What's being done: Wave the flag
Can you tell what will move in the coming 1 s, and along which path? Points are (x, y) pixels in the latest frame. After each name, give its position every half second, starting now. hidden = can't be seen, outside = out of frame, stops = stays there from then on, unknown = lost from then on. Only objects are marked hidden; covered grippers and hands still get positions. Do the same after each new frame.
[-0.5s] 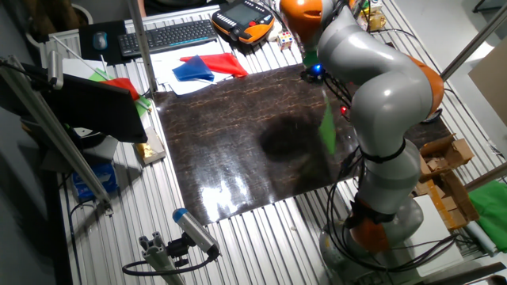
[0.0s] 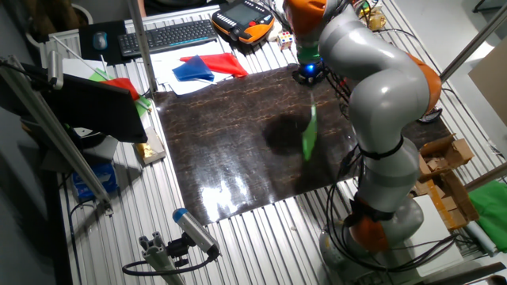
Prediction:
green flag with white stick: (311, 134) (289, 148) (289, 148)

